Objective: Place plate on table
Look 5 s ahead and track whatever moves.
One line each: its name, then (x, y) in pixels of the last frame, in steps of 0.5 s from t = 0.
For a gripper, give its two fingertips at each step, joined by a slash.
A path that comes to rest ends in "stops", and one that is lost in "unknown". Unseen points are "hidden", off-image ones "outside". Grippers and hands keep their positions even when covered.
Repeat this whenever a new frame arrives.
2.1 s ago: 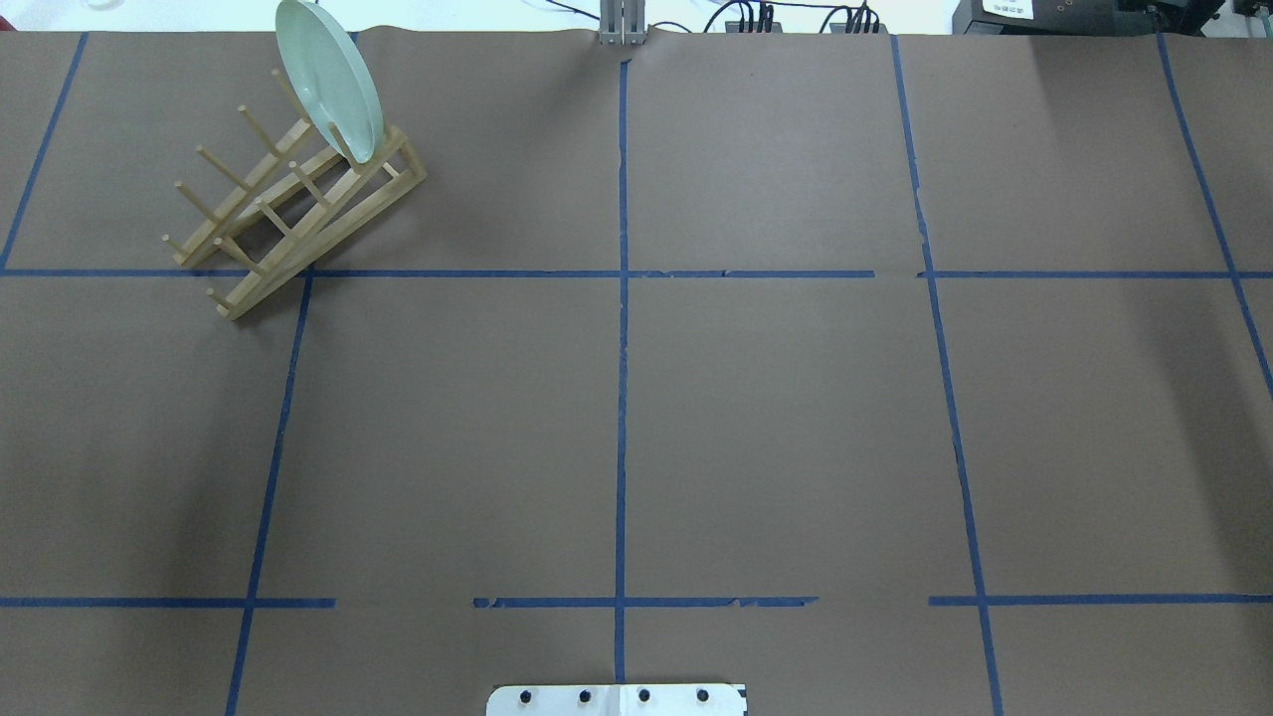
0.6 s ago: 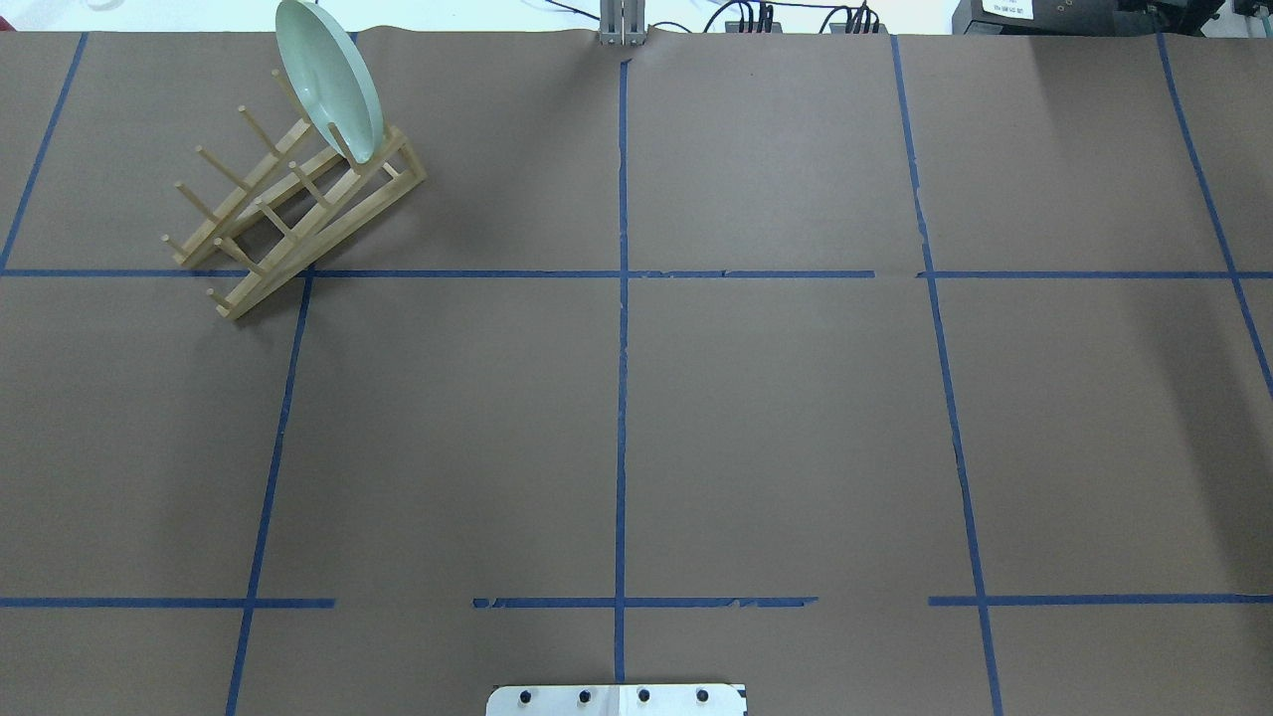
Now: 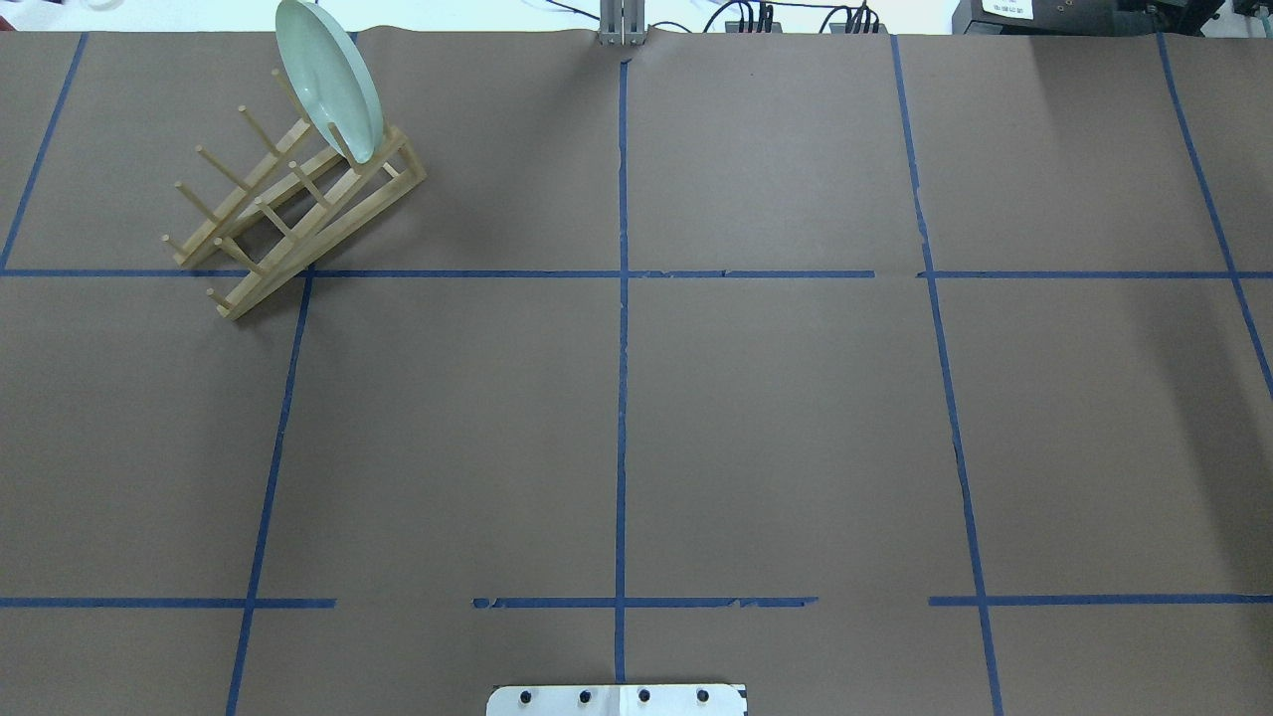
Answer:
pale green plate: (330, 80) (330, 80) (330, 80) (330, 80) (330, 80) (330, 80) (330, 80) (330, 80) (328, 72) (323, 59) (304, 40)
robot's left gripper: outside (289, 36)/outside (293, 43)/outside (264, 33)/outside (271, 26)/outside (294, 41)/outside (309, 48)/outside (327, 39)/(348, 12) (331, 16)/(341, 3) (334, 4)/(335, 3) outside

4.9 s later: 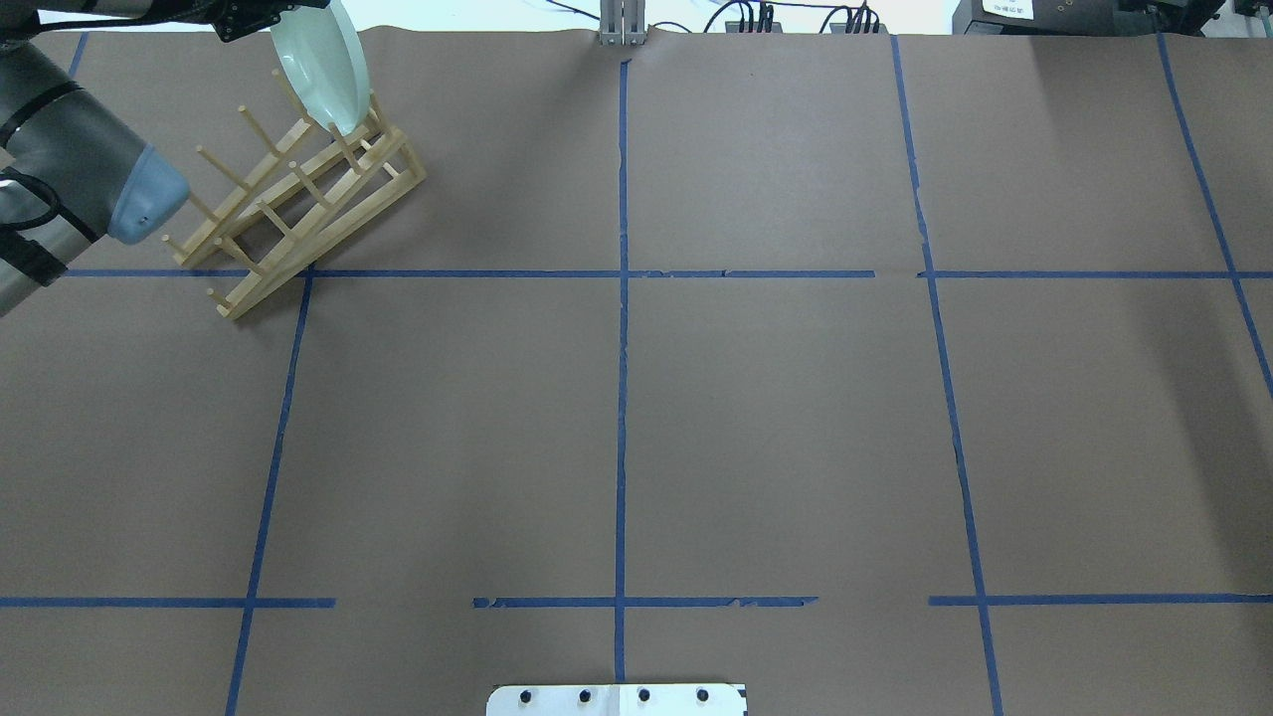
pale green plate: (318, 52) (270, 12) (237, 5) (321, 85) (412, 223) (431, 287) (437, 337) (441, 378) (440, 401) stops
robot's left gripper: outside outside outside outside (450, 177)/(451, 177) (475, 251)/(476, 251) (477, 329)/(478, 329) (486, 387)/(488, 387) (450, 356)/(520, 367) (298, 155)/(395, 178) (16, 12)/(114, 52)

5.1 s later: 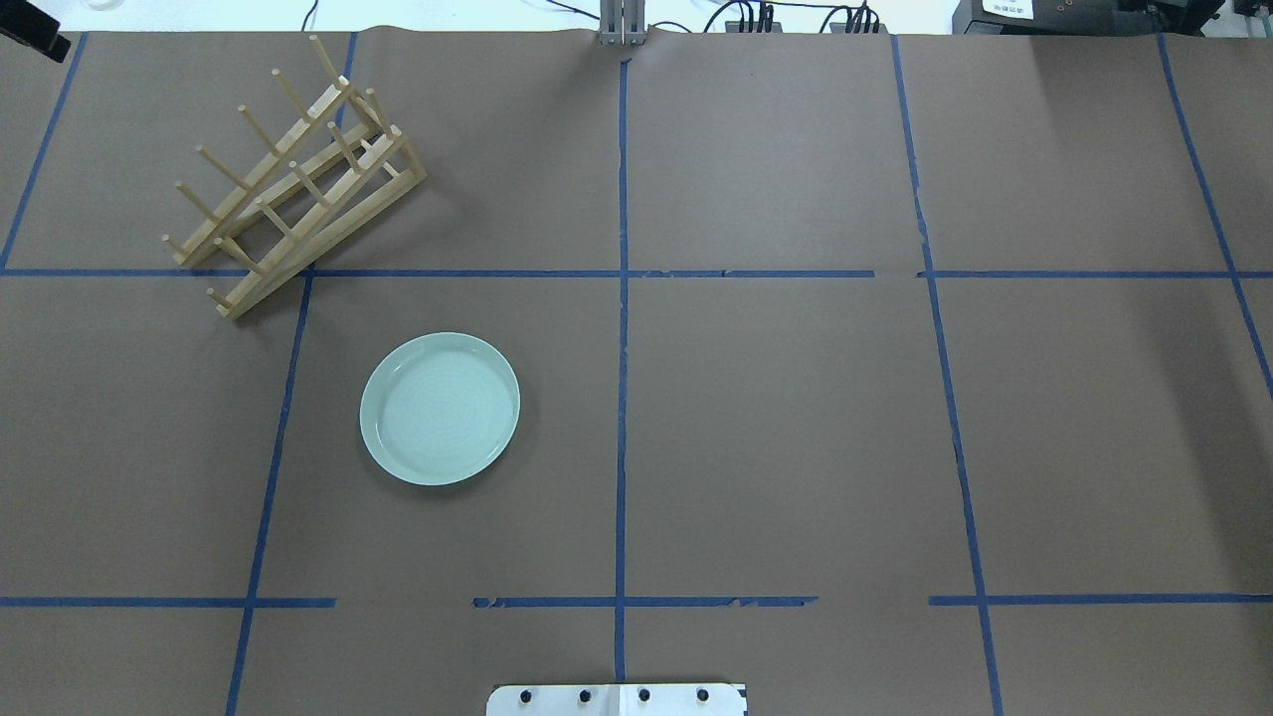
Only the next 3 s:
robot's left gripper: outside/(61, 53) outside outside outside outside outside outside

